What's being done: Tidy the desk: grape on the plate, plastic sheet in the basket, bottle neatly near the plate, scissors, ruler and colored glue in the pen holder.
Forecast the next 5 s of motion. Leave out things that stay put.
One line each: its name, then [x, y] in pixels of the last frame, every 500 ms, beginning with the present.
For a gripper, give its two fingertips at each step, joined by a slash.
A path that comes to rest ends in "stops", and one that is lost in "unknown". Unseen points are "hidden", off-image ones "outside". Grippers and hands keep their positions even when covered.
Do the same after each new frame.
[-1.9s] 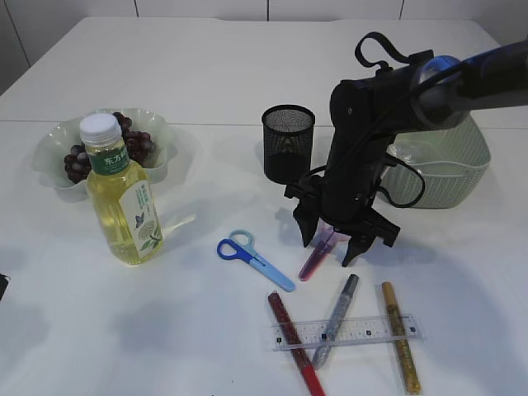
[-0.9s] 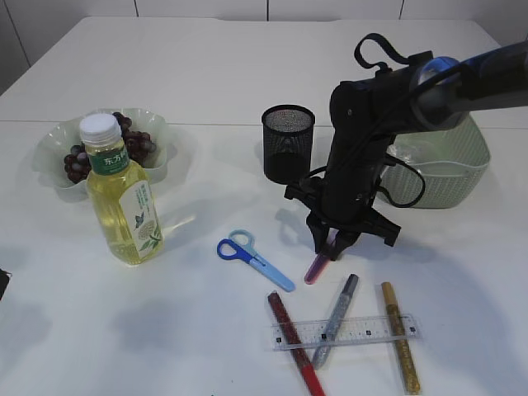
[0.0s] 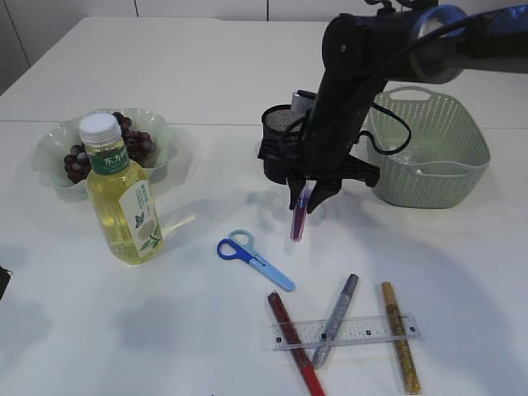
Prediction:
pink scissors: [304, 203] [287, 163] [287, 105] [286, 63] [283, 96] [289, 139] [288, 139] [287, 139] hidden [287, 139] [287, 139]
robot's right gripper: [288, 208]/[302, 211] [279, 171]/[291, 175] [277, 88]/[285, 94] [279, 67]/[287, 66] [273, 92]/[280, 90] [263, 95]/[276, 89] [293, 68]/[309, 66] [258, 105]/[282, 99] [234, 190]/[257, 178] [229, 232]/[250, 218] [233, 251]/[254, 236]

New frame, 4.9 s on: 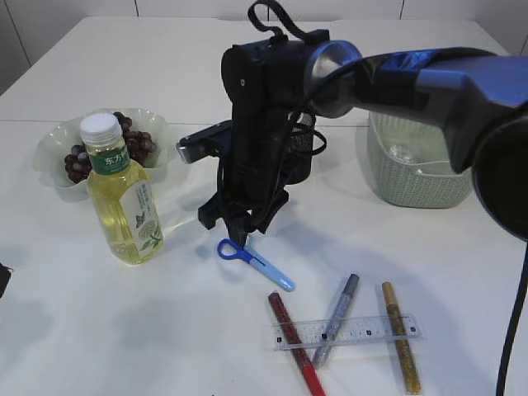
blue scissors: [254, 259] [254, 259] [254, 259] [254, 259] [254, 259] [254, 259] [255, 259] [256, 260] [251, 243] [256, 183] [279, 97]
robot's left gripper: outside/[3, 287] outside/[4, 285] outside/[3, 285] outside/[1, 285] outside/[0, 281] outside/[1, 276] outside/[1, 275] outside/[0, 275] outside outside outside
robot's right gripper: [232, 244]/[253, 229] [234, 252]/[254, 237] [236, 251]/[256, 236] [238, 256]/[257, 240] [238, 261]/[257, 245] [238, 270]/[258, 254] [246, 265]/[258, 254] [244, 265]/[254, 257] [238, 257]/[249, 251] [243, 196]/[255, 195] [271, 86]/[278, 92]

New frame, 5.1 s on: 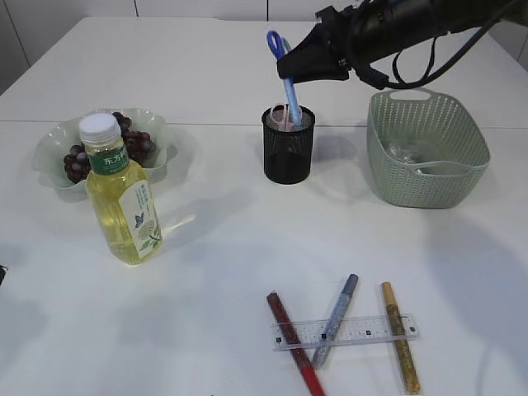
blue scissors: [285, 75] [295, 43] [287, 70] [280, 98] [286, 131] [288, 139] stops
robot's right gripper: [276, 72]/[282, 77] [284, 41]/[291, 41] [276, 68]/[283, 66] [276, 87]/[284, 83] [277, 75]/[287, 72] [343, 67]/[358, 66] [382, 131]/[400, 126] [381, 276]/[387, 254] [374, 341]/[373, 304] [367, 351]/[363, 310] [364, 355]/[359, 313]

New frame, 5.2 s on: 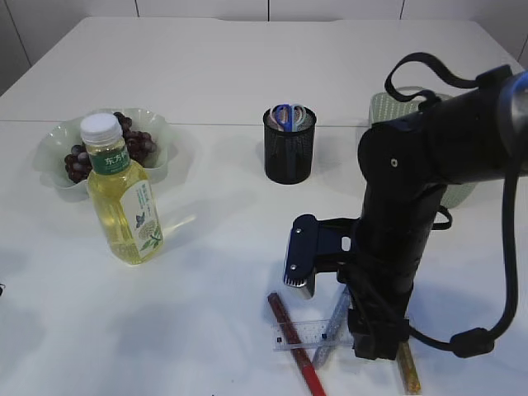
clear plastic ruler: [346, 332] [346, 332] [346, 332] [346, 329] [346, 322] [347, 310] [328, 231] [310, 151] [291, 72] stops
robot's left gripper: outside outside outside outside outside outside outside outside/[2, 297] stops
robot's right gripper: [364, 358]/[359, 316] [363, 363]/[358, 320] [360, 362]/[355, 319] [360, 350]/[357, 325] [368, 358]/[364, 333] [364, 338]/[360, 312] [335, 284]/[340, 265] [290, 177]/[298, 163] [285, 106]/[296, 93] [266, 76]/[278, 65] [276, 82]/[288, 73]

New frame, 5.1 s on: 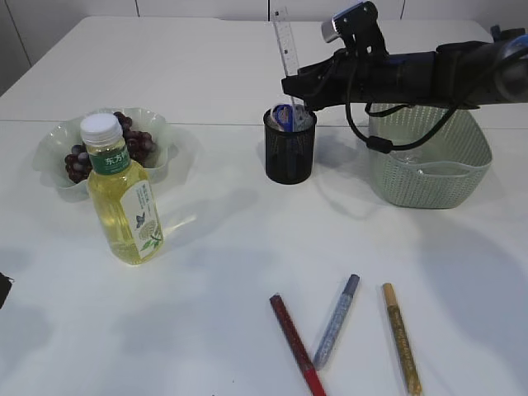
clear plastic ruler: [290, 71] [287, 74] [284, 76] [281, 88] [279, 130] stops
robot's left gripper: outside/[4, 297] outside/[4, 297] outside/[4, 297] outside/[4, 297] outside/[4, 297] outside/[9, 284] outside/[15, 267] stops
robot's right gripper: [278, 86]/[290, 78] [275, 86]/[287, 79] [272, 86]/[284, 79] [270, 90]/[283, 83] [269, 86]/[284, 79] [300, 98]/[317, 95] [338, 152]/[362, 151] [366, 261]/[395, 259] [375, 289]/[406, 285] [378, 320]/[408, 315] [373, 324]/[400, 319]

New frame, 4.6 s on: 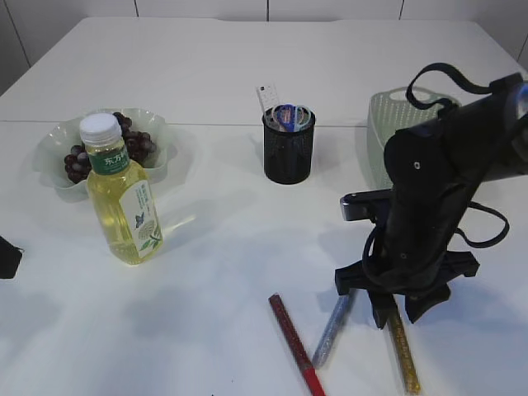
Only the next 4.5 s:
gold glitter glue pen: [400, 337] [398, 339] [390, 346] [390, 310] [362, 195] [315, 88] [293, 68] [290, 84] [287, 134] [282, 139]
robot's left gripper: outside/[15, 267] outside/[15, 267] outside/[15, 267] outside/[15, 267] outside/[14, 267] outside/[10, 277] stops
robot's right gripper: [376, 324]/[406, 319] [376, 324]/[397, 320] [372, 327]/[380, 325] [371, 311]/[379, 309] [353, 205]/[361, 207] [305, 50]/[310, 53] [283, 41]/[287, 42] [281, 72]/[285, 71] [273, 82]/[289, 78] [296, 58]/[317, 57]

